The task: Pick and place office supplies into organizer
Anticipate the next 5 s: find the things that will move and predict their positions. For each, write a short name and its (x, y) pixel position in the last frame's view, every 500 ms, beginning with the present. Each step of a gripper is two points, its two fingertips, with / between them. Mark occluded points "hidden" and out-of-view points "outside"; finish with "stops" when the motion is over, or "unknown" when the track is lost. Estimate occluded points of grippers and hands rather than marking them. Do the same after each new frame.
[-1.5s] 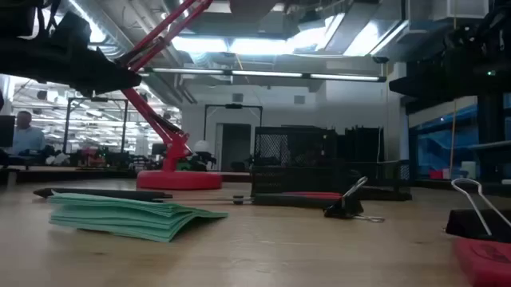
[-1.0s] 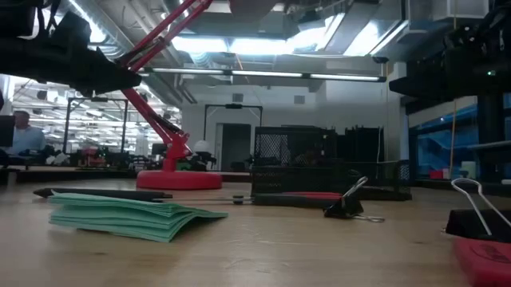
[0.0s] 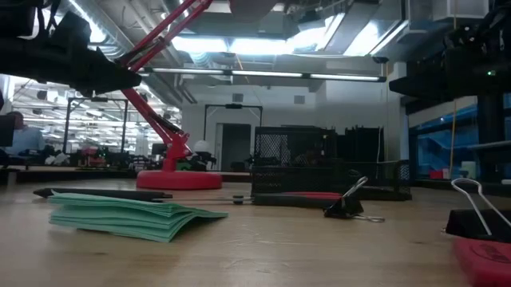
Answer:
robot's right gripper: (385, 88)/(386, 91) (385, 88)/(386, 91) (385, 88)/(386, 91) (385, 88)/(386, 91) (385, 88)/(386, 91) (385, 88)/(386, 91) (385, 88)/(386, 91) (385, 88)/(386, 91) (385, 88)/(386, 91) (392, 64)/(387, 68) (400, 40)/(393, 47)

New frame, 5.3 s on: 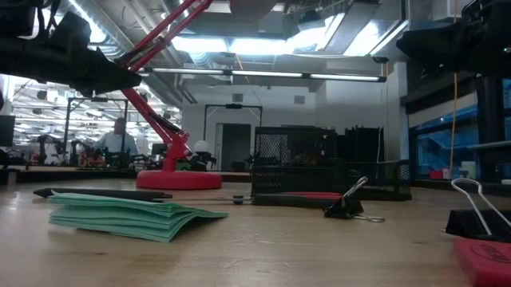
small black binder clip: (350, 204) (350, 204) (350, 204) (350, 204) (350, 204) (350, 204) (350, 204) (350, 204) (350, 204) (349, 204) (332, 175)
robot's right gripper: (400, 40)/(393, 47) (405, 36)/(393, 46) (398, 40)/(391, 48) (384, 43)/(372, 48) (351, 30)/(331, 32) (346, 102)/(311, 94) (375, 170)/(326, 153) (381, 206)/(328, 186) (367, 201)/(337, 189) (357, 197)/(346, 193) (340, 185)/(340, 185)

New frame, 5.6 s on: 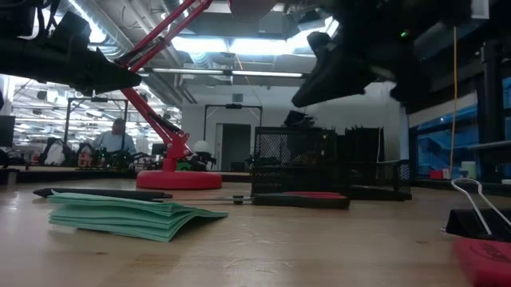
small black binder clip: (299, 119) (295, 155) (297, 172) (296, 177) (296, 178) (303, 180) stops
robot's right gripper: (293, 110)/(293, 110) (290, 145)/(290, 145) (293, 166)/(293, 166) (292, 175)/(292, 175) (293, 176)/(291, 173) (295, 154)/(292, 150) (327, 115)/(318, 115) (402, 97)/(390, 109) (443, 171)/(427, 180) (460, 169)/(443, 181) (468, 189)/(449, 199)

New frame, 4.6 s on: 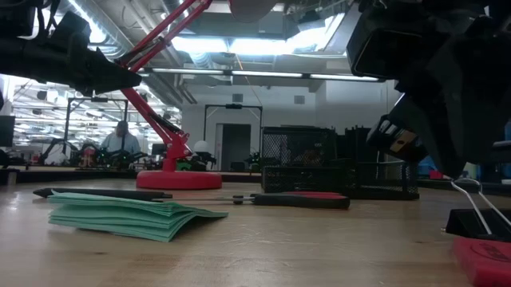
large black binder clip: (481, 217) (481, 217) (481, 217) (447, 194) (358, 154) (308, 151) (311, 168) (310, 171) (308, 174) (311, 176) (313, 176)
robot's right gripper: (460, 169)/(442, 180) (471, 189)/(452, 200) (467, 198)/(455, 204) (451, 170)/(451, 170) (331, 130)/(330, 130) (305, 133)/(305, 133) (308, 156)/(308, 156) (308, 168)/(308, 168) (306, 171)/(306, 169) (307, 173)/(306, 169) (304, 165)/(303, 161)

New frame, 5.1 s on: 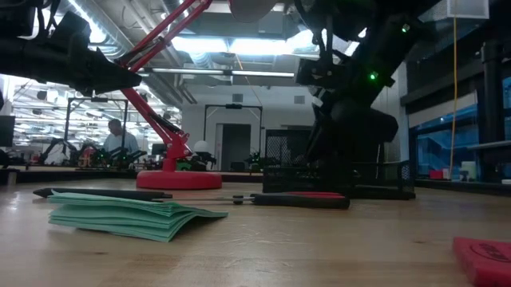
red eraser: (490, 261) (490, 261) (490, 261) (490, 261) (490, 261) (490, 261) (490, 261) (490, 261) (477, 248) (445, 215) (413, 182)
robot's right gripper: (306, 163)/(304, 159) (325, 135)/(319, 132) (339, 104)/(329, 106) (351, 98)/(325, 104) (439, 36)/(368, 55) outside/(408, 168) outside/(437, 225) outside/(438, 236) outside/(442, 276) outside/(468, 285) (459, 224)/(420, 216)

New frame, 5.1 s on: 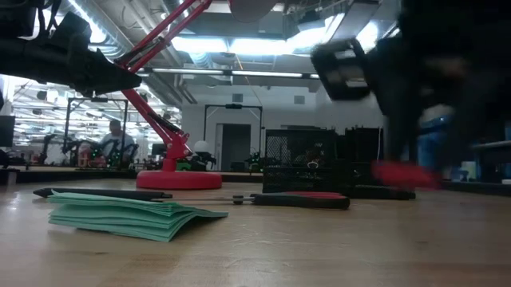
red eraser: (406, 175) (301, 113) (299, 140) (297, 153) (294, 166) (294, 169) (291, 171) (288, 173) stops
black mesh desk organizer: (338, 165) (338, 165) (338, 165) (338, 165) (331, 165) (330, 165) stops
robot's right gripper: (407, 179)/(379, 173) (295, 119)/(290, 115) (295, 141)/(292, 139) (290, 156)/(289, 153) (291, 173)/(290, 169) (290, 174)/(289, 170) (292, 176)/(290, 171) (287, 168)/(285, 162) (289, 153)/(286, 148) (317, 149)/(308, 147) (303, 136)/(295, 137)

